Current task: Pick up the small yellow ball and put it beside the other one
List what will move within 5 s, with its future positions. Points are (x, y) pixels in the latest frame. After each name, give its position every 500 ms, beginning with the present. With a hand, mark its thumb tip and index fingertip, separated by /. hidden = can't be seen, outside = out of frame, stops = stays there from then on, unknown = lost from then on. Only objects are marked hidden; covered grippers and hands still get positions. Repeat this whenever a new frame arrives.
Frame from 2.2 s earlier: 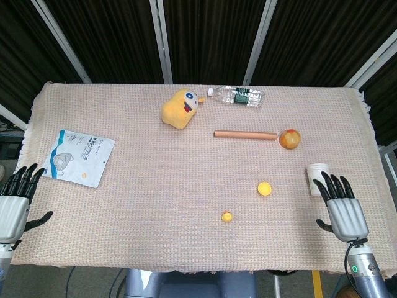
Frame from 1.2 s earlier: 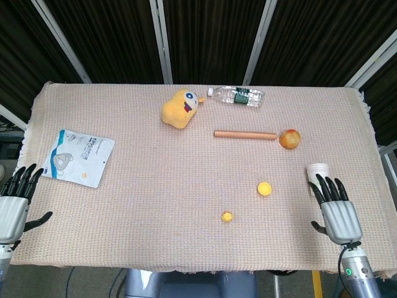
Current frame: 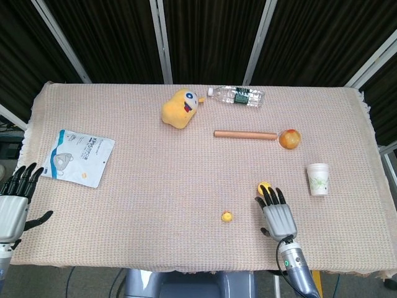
right hand: (262, 229)/(256, 198) (253, 228)/(246, 200) (248, 227)/(241, 201) (245, 225)/(238, 200) (243, 224)/(236, 199) (242, 224)/(235, 200) (236, 225)/(228, 202) (234, 224)/(229, 204) (232, 223)/(227, 206) stops

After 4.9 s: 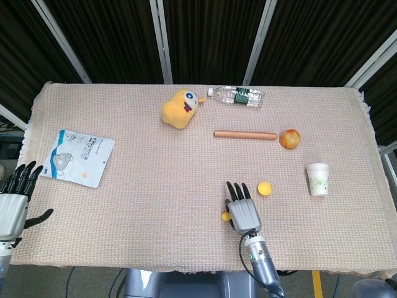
small yellow ball: (226, 216) (226, 213) (235, 199) (248, 191) (257, 188) (256, 190) (255, 190) (258, 189) (264, 188) stops
right hand: (231, 220)/(228, 209) (232, 217)/(228, 206) (240, 204)/(237, 192) (253, 196)/(250, 184) (262, 194)/(259, 182) (261, 196)/(259, 184) (260, 196)/(258, 184) (263, 194)/(261, 183) (268, 193)/(266, 182) stops

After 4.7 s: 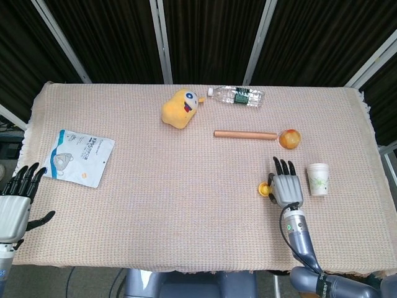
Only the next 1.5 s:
right hand: (271, 195)/(269, 184) (268, 196)/(265, 183) (267, 199)/(262, 179) (287, 203)/(278, 163)

